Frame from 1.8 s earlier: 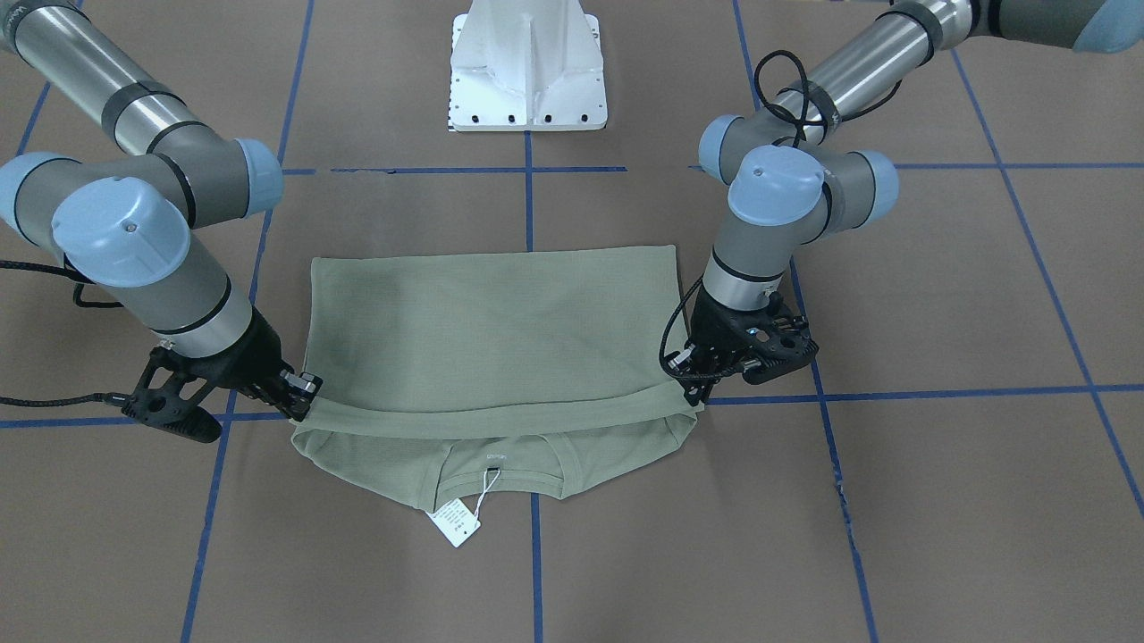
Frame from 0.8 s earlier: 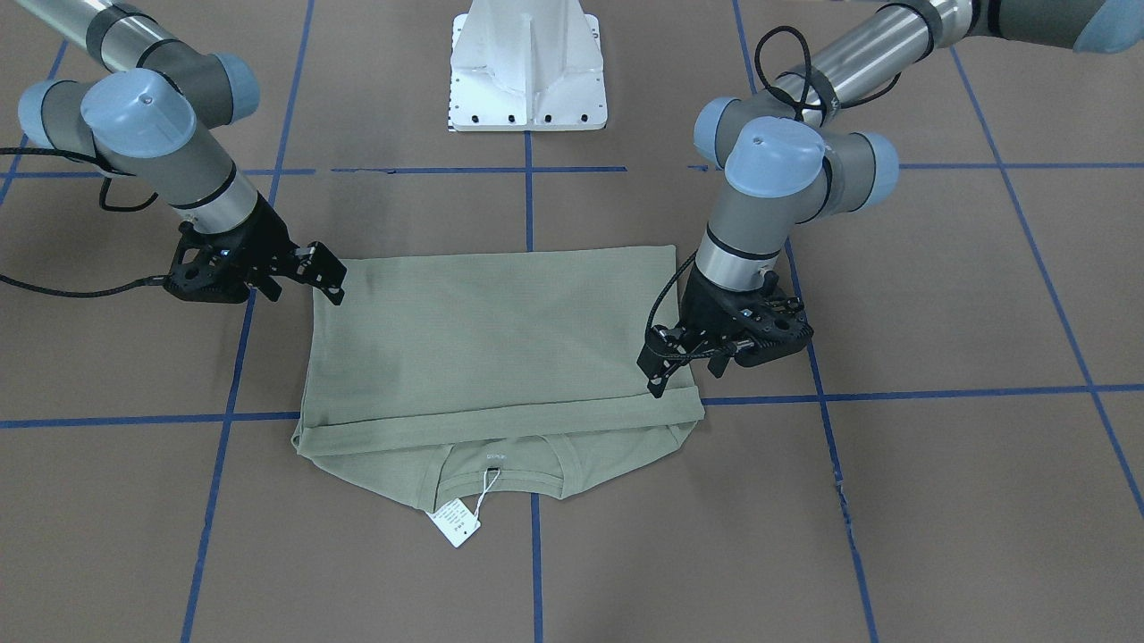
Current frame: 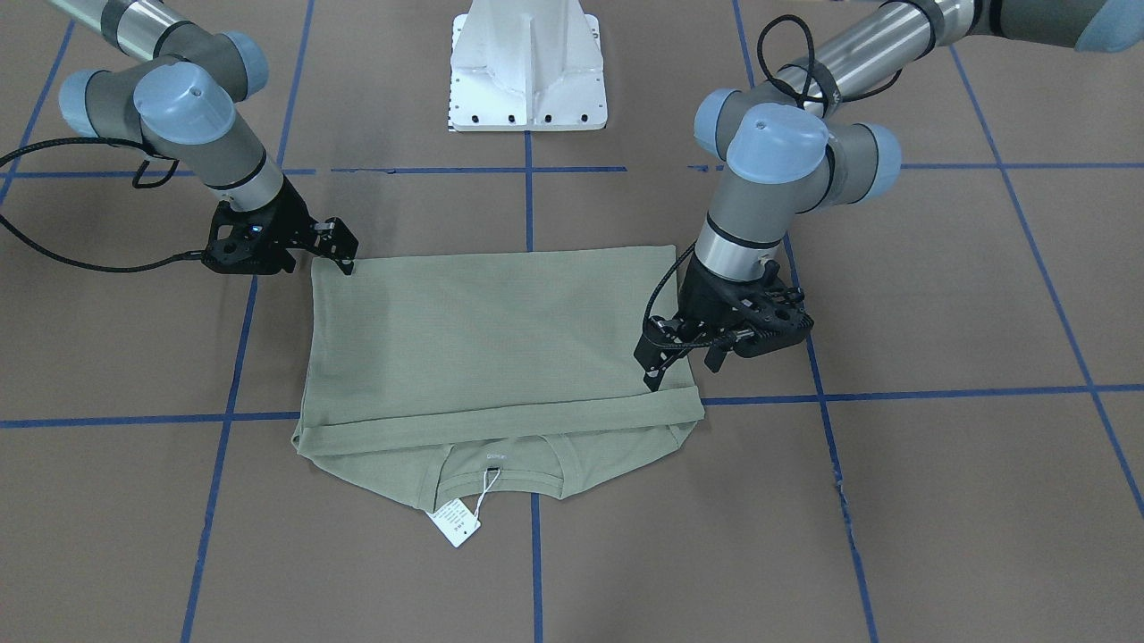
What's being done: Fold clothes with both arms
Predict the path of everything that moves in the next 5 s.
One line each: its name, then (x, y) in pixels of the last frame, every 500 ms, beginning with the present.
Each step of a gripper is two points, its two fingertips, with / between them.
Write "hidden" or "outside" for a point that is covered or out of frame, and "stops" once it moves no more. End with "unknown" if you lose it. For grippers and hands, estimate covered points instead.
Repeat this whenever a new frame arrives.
green T-shirt with white tag: (497, 368) (497, 368) (486, 357) (469, 339) (448, 313) (409, 246) stops
robot's left gripper: (708, 371)/(652, 387) (709, 371)/(652, 387) (711, 371)/(655, 387) (710, 370)/(654, 387) (713, 374)/(656, 390) (717, 378)/(660, 395) (694, 359)/(637, 373) (637, 251)/(586, 260) (608, 208)/(562, 221) (623, 230)/(580, 245) (624, 234)/(584, 249)
robot's right gripper: (350, 268)/(299, 266) (349, 269)/(309, 268) (331, 271)/(328, 271) (323, 256)/(321, 256) (326, 157)/(324, 157) (347, 65)/(342, 66) (366, 65)/(326, 71) (356, 125)/(303, 131) (339, 151)/(285, 156) (341, 158)/(287, 162) (341, 161)/(287, 164)

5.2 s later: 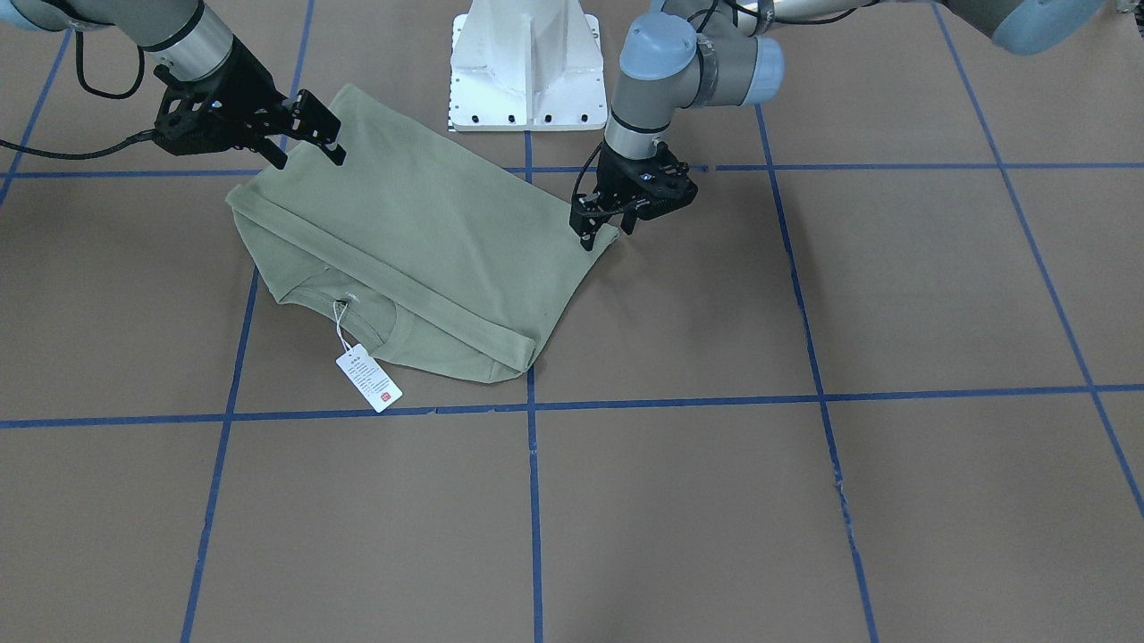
green T-shirt with white tag: (409, 246) (410, 247) (411, 248) (437, 268) (486, 306) (510, 334) (517, 354) (524, 375) (527, 384) stops
robot's left gripper: (624, 234)/(585, 248) (615, 233)/(582, 246) (604, 242)/(597, 245) (632, 274)/(630, 275) (684, 357)/(683, 358) (675, 447)/(673, 448) (646, 530)/(644, 531) (632, 556)/(618, 557) (696, 556)/(636, 561) (762, 478)/(690, 477) (780, 386)/(706, 382)
robot's right gripper: (341, 161)/(287, 164) (341, 161)/(287, 164) (341, 161)/(287, 165) (339, 165)/(285, 168) (341, 165)/(287, 169) (342, 172)/(288, 175) (341, 175)/(287, 178) (341, 180)/(287, 182) (343, 190)/(287, 194) (370, 222)/(307, 228) (458, 223)/(393, 232)

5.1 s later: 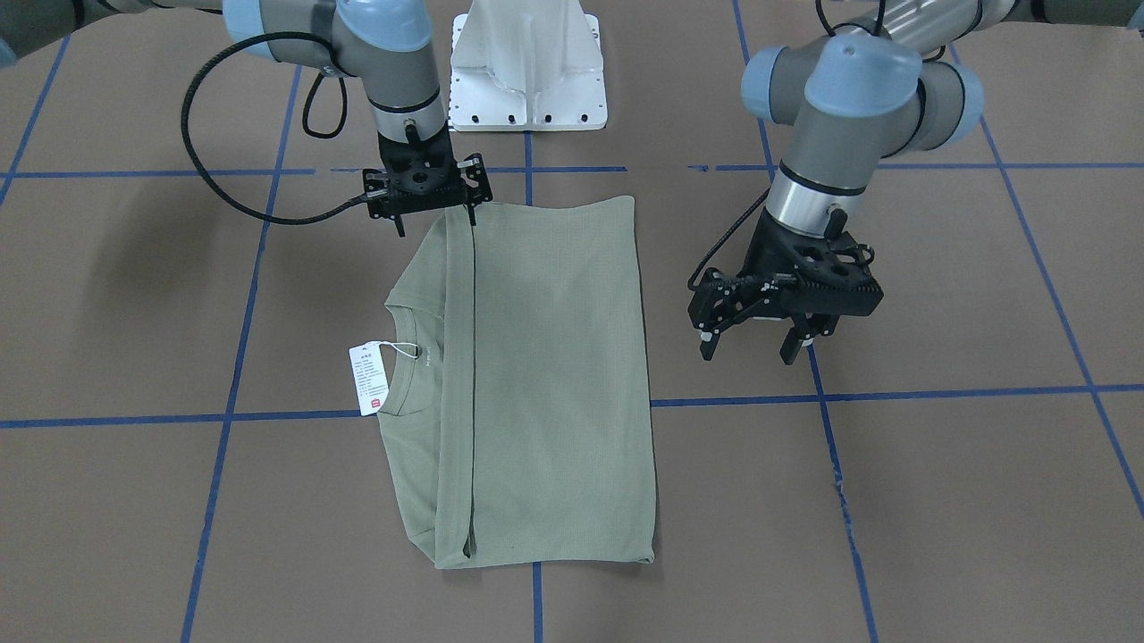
robot's left gripper: (781, 366)/(707, 361) (757, 320)/(686, 315) (749, 315)/(679, 310) stops
robot's right gripper: (469, 222)/(405, 232) (479, 209)/(420, 223) (489, 218)/(434, 231) (481, 222)/(426, 234) (470, 223)/(415, 234) (460, 226)/(406, 236) (468, 223)/(413, 235) (477, 224)/(425, 237) (472, 229)/(442, 237) (474, 231)/(453, 237) (472, 231)/(456, 236)

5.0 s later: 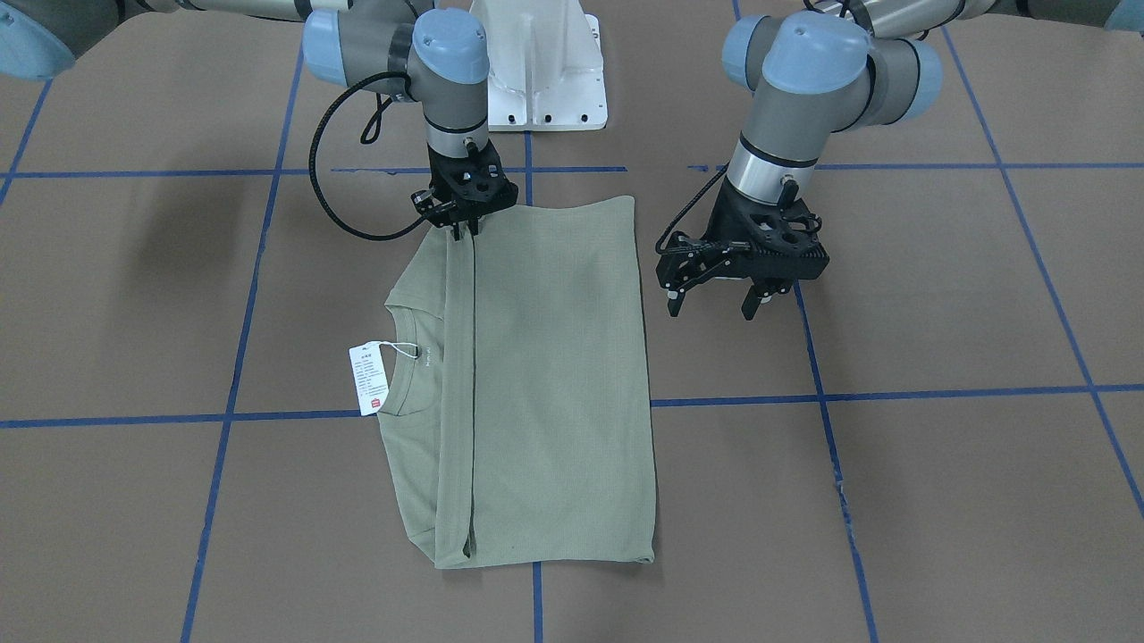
robot's right gripper: (472, 231)/(456, 236) (471, 231)/(455, 236) (459, 233)/(458, 233) (439, 228)/(438, 228) (414, 225)/(413, 226) (416, 229)/(392, 234) (442, 240)/(382, 255) (457, 262)/(397, 277) (447, 279)/(388, 292) (440, 293)/(381, 305) (426, 321)/(365, 335)

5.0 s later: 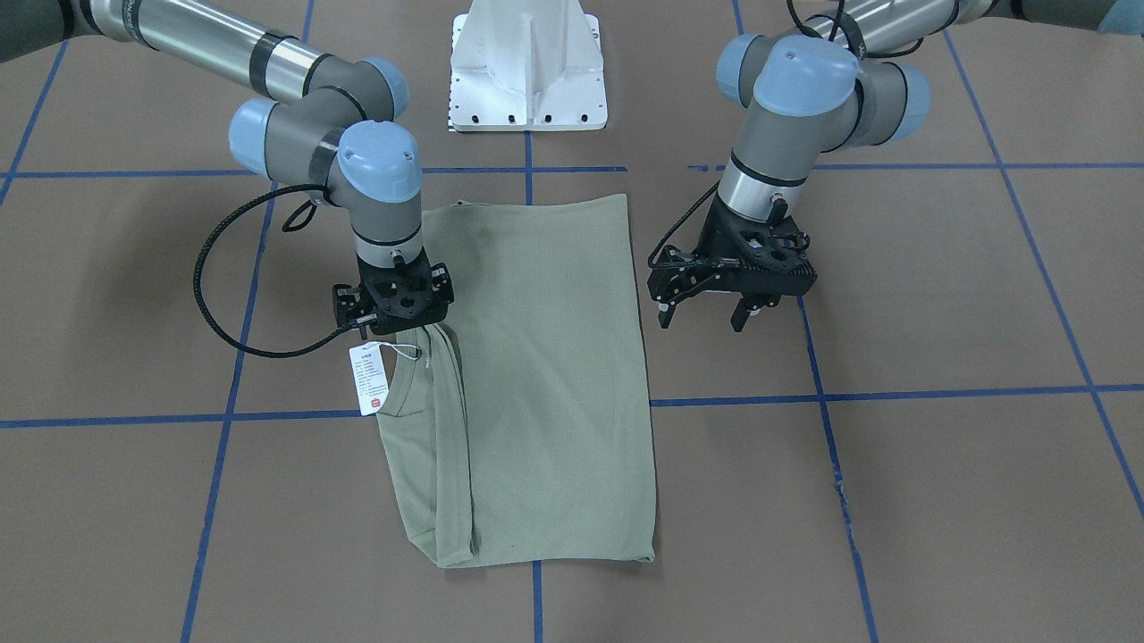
robot's left gripper: (732, 330)/(665, 326) (730, 330)/(663, 326) (728, 329)/(661, 325) (727, 327)/(659, 322) (728, 325)/(657, 318) (726, 324)/(654, 315) (724, 323)/(653, 314) (723, 323)/(652, 314) (720, 326)/(649, 316) (715, 324)/(644, 314) (700, 308)/(630, 296)
robot's right gripper: (428, 319)/(367, 334) (401, 325)/(339, 339) (405, 321)/(339, 339) (456, 372)/(389, 390) (457, 429)/(390, 447) (456, 440)/(389, 458) (456, 452)/(390, 470) (444, 465)/(376, 484) (422, 474)/(353, 495) (380, 489)/(309, 513) (387, 474)/(312, 502)

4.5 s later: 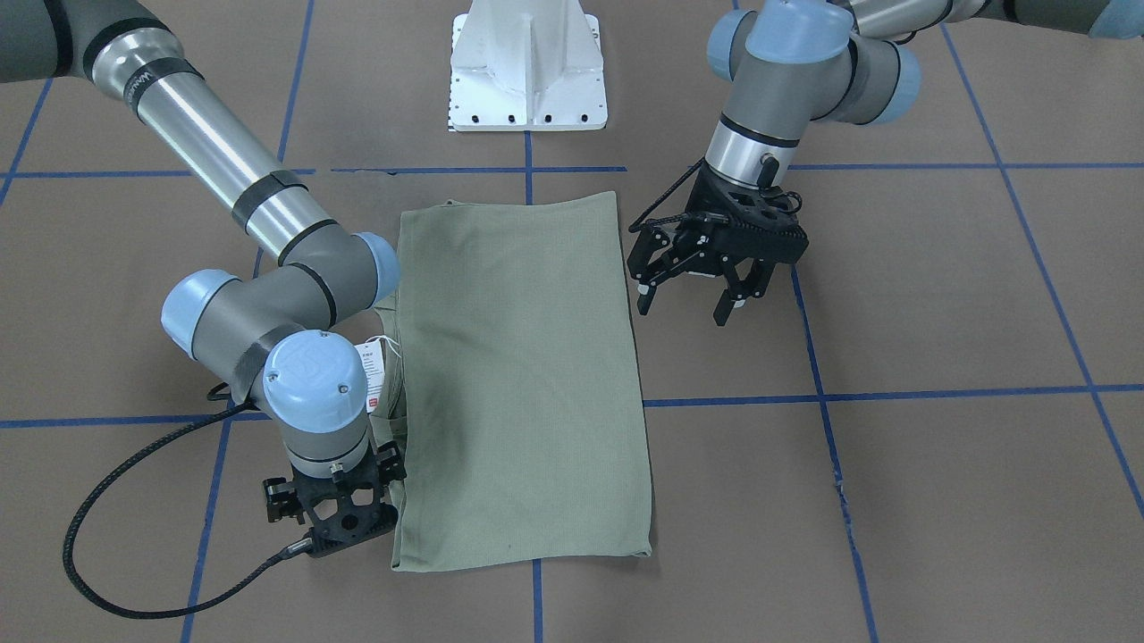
robot's left gripper: (715, 324)/(644, 313) (696, 304)/(627, 291) (628, 236)/(571, 234) (624, 209)/(577, 218) (633, 196)/(588, 211) (619, 185)/(579, 199) (621, 194)/(583, 208) (620, 201)/(585, 214) (614, 206)/(589, 215) (603, 209)/(592, 213) (595, 207)/(593, 208)
robot's right gripper: (378, 490)/(306, 515) (387, 467)/(312, 495) (349, 342)/(273, 367) (341, 268)/(266, 289) (348, 250)/(275, 271) (340, 252)/(267, 271) (339, 254)/(266, 273) (338, 256)/(266, 275) (339, 256)/(266, 275) (338, 256)/(266, 275) (348, 249)/(276, 265)

